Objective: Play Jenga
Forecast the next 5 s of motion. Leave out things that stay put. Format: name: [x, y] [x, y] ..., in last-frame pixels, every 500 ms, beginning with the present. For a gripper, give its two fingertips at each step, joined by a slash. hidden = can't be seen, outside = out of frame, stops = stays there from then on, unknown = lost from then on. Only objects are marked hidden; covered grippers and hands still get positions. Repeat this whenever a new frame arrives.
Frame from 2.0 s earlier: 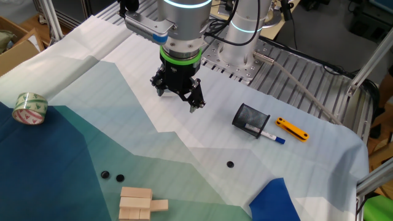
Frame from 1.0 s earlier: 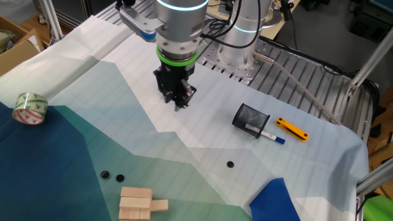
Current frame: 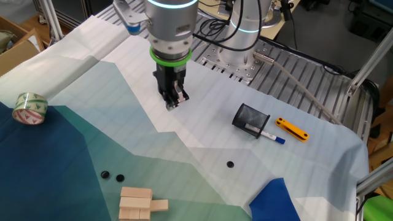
gripper: [171, 109]/[171, 109] [176, 119]/[176, 119] [177, 134]/[177, 134] [170, 149]/[170, 149] stops

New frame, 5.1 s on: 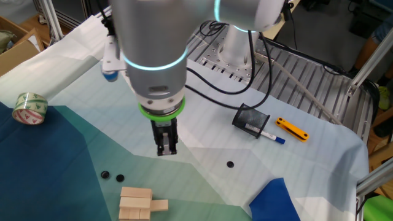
gripper: [168, 153]/[168, 153] [170, 160]/[170, 160] [170, 180]/[170, 180] [162, 197]/[162, 197] [161, 204]/[161, 204] [161, 210]/[163, 202] [162, 211]/[164, 203] [161, 213]/[162, 205] [160, 211]/[161, 203] [161, 208]/[162, 201] [161, 207]/[161, 200]

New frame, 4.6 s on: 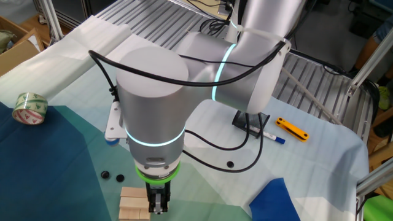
gripper: [161, 208]/[162, 201] [161, 207]/[161, 200] [162, 207]/[162, 200] [162, 208]/[162, 201] [163, 202]/[163, 202] [162, 204]/[162, 204] [164, 202]/[164, 202] [165, 204]/[165, 204] [164, 207]/[164, 207] [164, 210]/[165, 205] [162, 216]/[164, 203]

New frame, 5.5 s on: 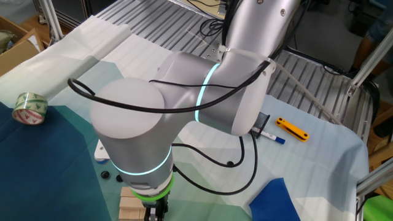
light wooden Jenga block: [154, 206] [154, 206] [154, 206] [154, 206] [154, 206] [154, 206] [156, 206] [158, 206] [160, 205] [164, 205] [169, 204]
light wooden Jenga block: [146, 206] [146, 206] [146, 206] [146, 206] [146, 206] [146, 205] [147, 205] [149, 204] [151, 203] [154, 203] [160, 202]
gripper: [162, 217]/[164, 202] [161, 220]/[164, 200] [162, 219]/[165, 198] [161, 219]/[163, 199] [162, 215]/[163, 201] [163, 212]/[163, 204] [164, 212]/[165, 204] [166, 211]/[166, 203] [167, 211]/[168, 203] [173, 209]/[173, 202] [177, 210]/[177, 202]

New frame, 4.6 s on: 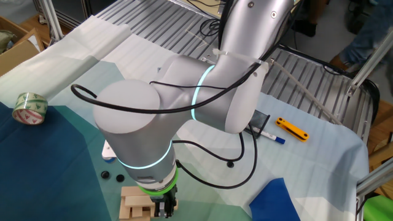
light wooden Jenga block: [165, 204] [170, 204] [175, 203] [178, 202] stops
light wooden Jenga block: [155, 203] [161, 202] [166, 201] [168, 200] stops
gripper: [173, 209]/[173, 202] [177, 210]/[177, 202] [184, 207]/[185, 200] [186, 207]/[187, 200] [188, 207]/[188, 199] [188, 209]/[188, 196] [191, 209]/[190, 189] [186, 196]/[185, 188] [178, 191]/[178, 191] [174, 187]/[174, 187] [160, 179]/[160, 179]

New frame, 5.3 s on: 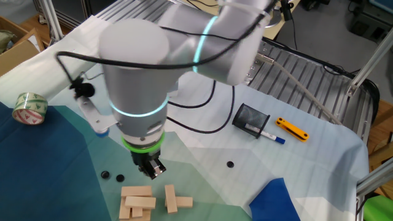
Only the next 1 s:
gripper: [149, 174]/[149, 174] [145, 171]/[145, 171] [139, 172]/[139, 172]

